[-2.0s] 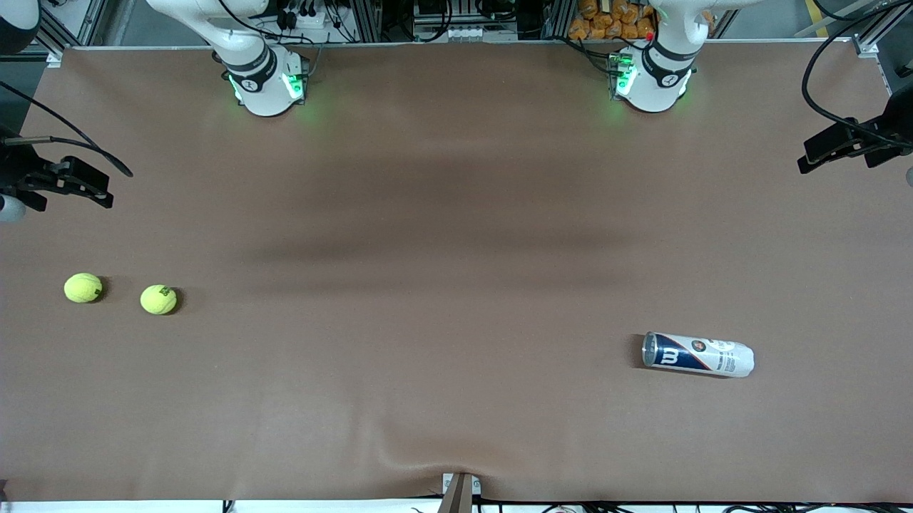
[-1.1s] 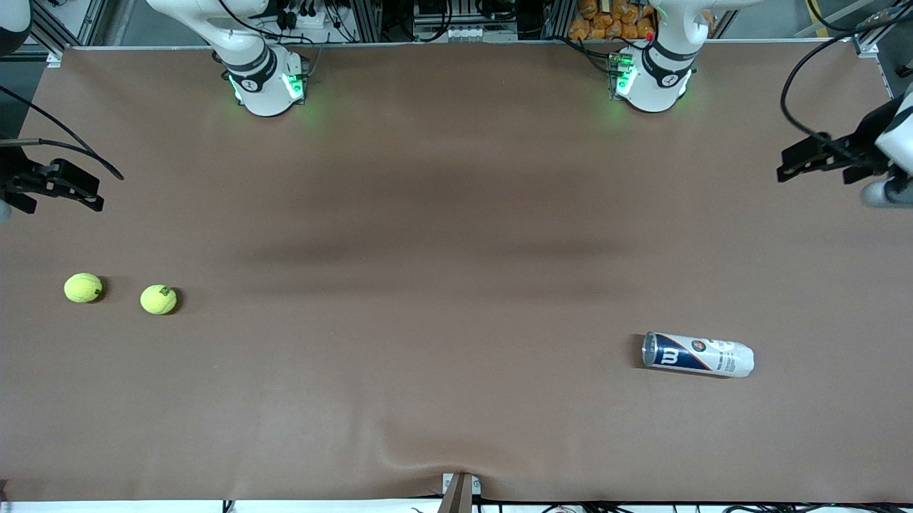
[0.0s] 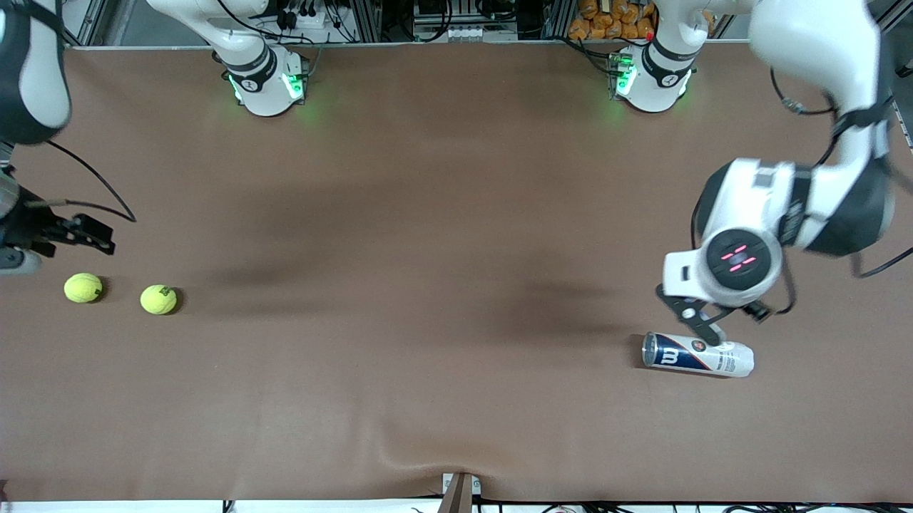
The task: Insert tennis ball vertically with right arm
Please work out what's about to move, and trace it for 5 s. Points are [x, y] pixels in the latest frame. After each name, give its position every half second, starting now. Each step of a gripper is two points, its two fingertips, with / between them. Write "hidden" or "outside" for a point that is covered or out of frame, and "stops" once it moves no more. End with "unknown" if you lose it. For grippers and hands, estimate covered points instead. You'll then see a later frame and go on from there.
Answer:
yellow tennis ball: [158, 299] [158, 299] [158, 299] [158, 299] [158, 299] [156, 299] [117, 270] [76, 241] [48, 200] [161, 176] [209, 172]
white and blue tennis ball can: [698, 355] [698, 355] [698, 355] [698, 355] [696, 352] [696, 349] [673, 346] [649, 343] [603, 340] [528, 339] [465, 332]
robot's left gripper: [708, 272]/[747, 308] [689, 299]/[715, 335] [677, 317]/[698, 354] [673, 330]/[690, 368] [668, 332]/[684, 369] [672, 337]/[683, 367] [671, 344]/[679, 368] [630, 344]/[637, 370] [581, 330]/[593, 357] [514, 328]/[535, 355] [423, 321]/[447, 343]
robot's right gripper: [57, 254]/[111, 251] [78, 292]/[126, 285] [127, 302]/[166, 295] [137, 303]/[175, 296] [147, 302]/[178, 297] [149, 301]/[175, 297] [119, 287]/[146, 280] [90, 258]/[119, 248] [44, 203]/[81, 196] [154, 173]/[194, 177] [229, 165]/[263, 171]

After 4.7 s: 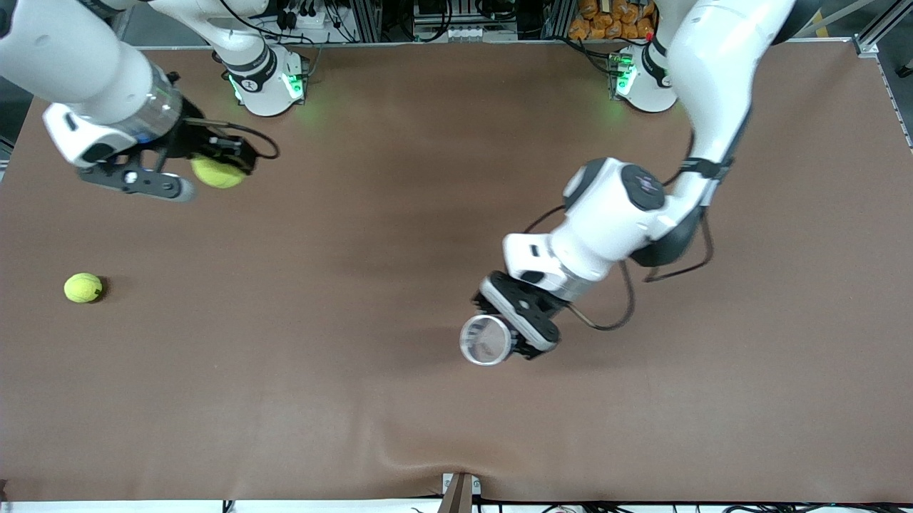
yellow tennis ball: [218, 167] [201, 177] [196, 180] [199, 180] [199, 185] [263, 225] [353, 268] [382, 295] [396, 304] stops
white and blue tennis ball can: [494, 339] [441, 326] [414, 315] [405, 306] stops
robot's left gripper: [477, 332]/[500, 357] [407, 320]/[430, 341] [387, 306]/[408, 325] stops
robot's right gripper: [211, 162]/[249, 169] [213, 172]/[242, 181] [210, 175]/[233, 186] [209, 175]/[232, 186] [206, 181]/[231, 193] [263, 223]/[293, 230] [342, 267]/[377, 268] [368, 303]/[403, 297] [385, 311]/[418, 302] stops

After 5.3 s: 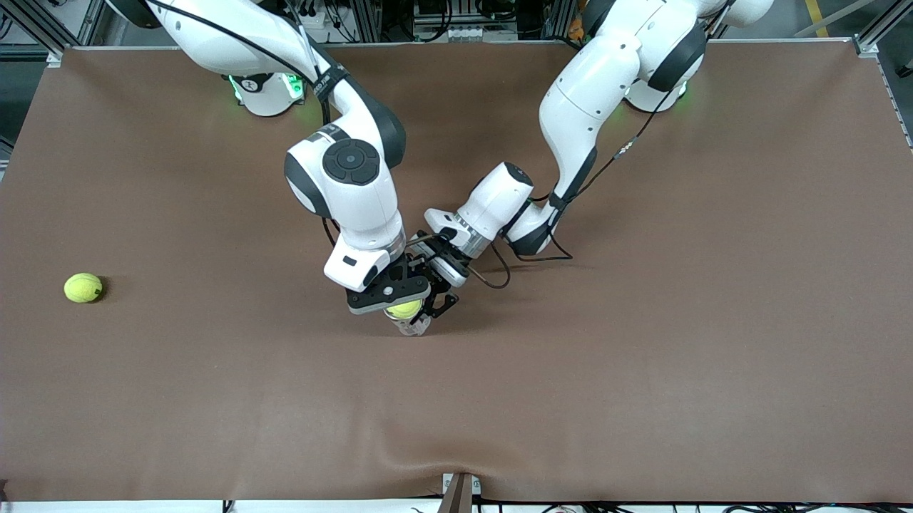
robot's right gripper: [373, 306]/[417, 294] [372, 299]/[417, 289] [371, 276]/[416, 270] [360, 277]/[405, 272] [353, 289]/[371, 284] [370, 299]/[386, 294] [276, 291]/[296, 282] [127, 279]/[175, 267] [31, 266]/[84, 262] outside/[44, 276] [13, 296]/[62, 292]

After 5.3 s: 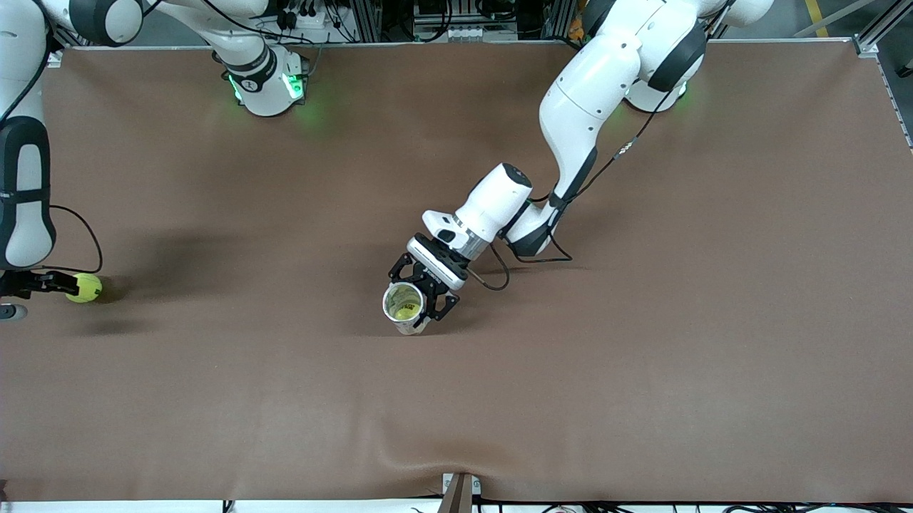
yellow tennis ball: [83, 288] [83, 288] [83, 288] [84, 287] [78, 291] [77, 283] [147, 259] [246, 264] [328, 276] [385, 290] [391, 295]
robot's right gripper: [30, 294]/[75, 291] [51, 294]/[90, 289] [65, 295]/[102, 290] [76, 292]/[101, 289] [75, 297]/[101, 289] [67, 297]/[95, 285] [142, 266]/[174, 258] [247, 257]/[283, 256] [329, 284]/[364, 282] [376, 301]/[410, 297] [388, 306]/[421, 301]

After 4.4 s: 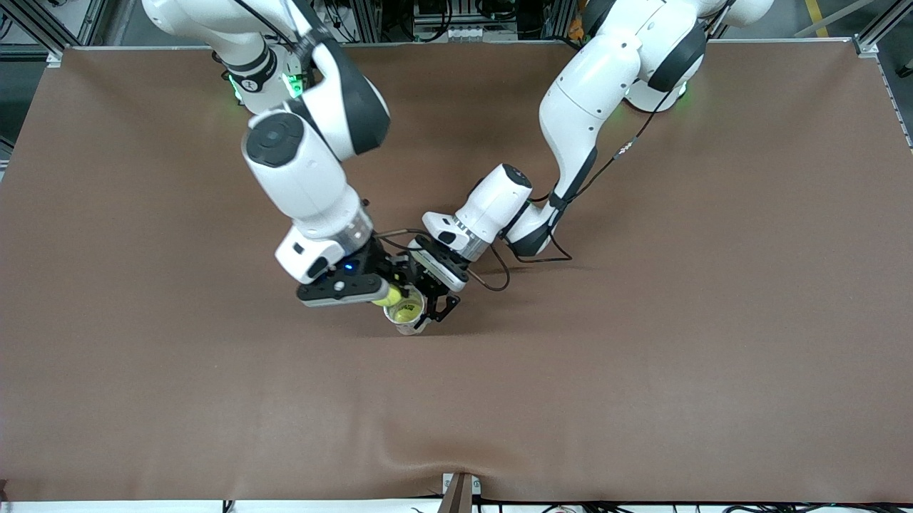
yellow tennis ball: [384, 289] [390, 294] [397, 300] stops
robot's left gripper: [387, 304]/[413, 327] [388, 305]/[413, 328] [387, 304]/[413, 327] [387, 304]/[412, 327] [387, 304]/[412, 327] [387, 304]/[413, 327] [384, 296]/[416, 323] [392, 296]/[422, 322] [406, 280]/[438, 307] [454, 248]/[491, 274] [602, 268]/[651, 283]
robot's right gripper: [370, 297]/[404, 293] [389, 305]/[422, 301] [390, 310]/[423, 305] [390, 310]/[422, 306] [380, 310]/[426, 303] [366, 309]/[412, 304] [295, 293]/[345, 289] [208, 249]/[262, 248] [147, 195]/[204, 194] [133, 193]/[190, 192] [94, 187]/[148, 189]

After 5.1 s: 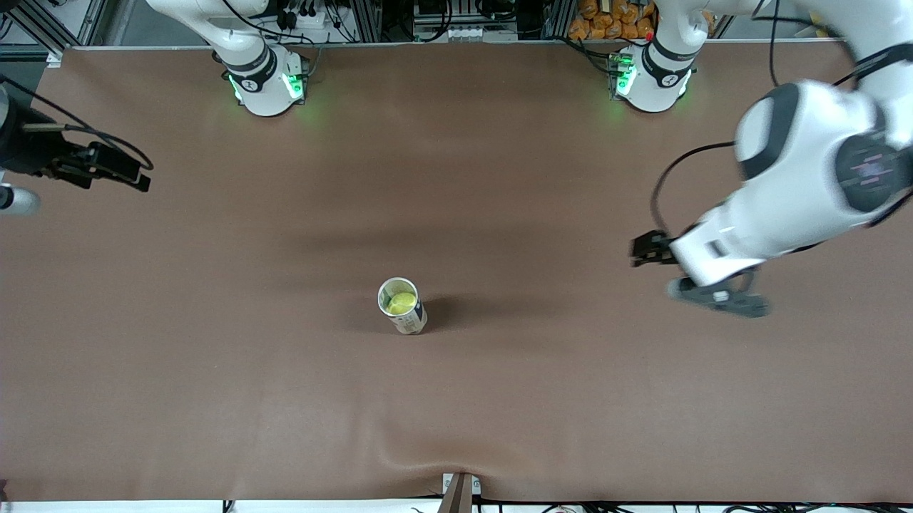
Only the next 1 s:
robot's left gripper: [631, 264]/[682, 278] [740, 242]/[797, 246] [780, 215]/[840, 216]

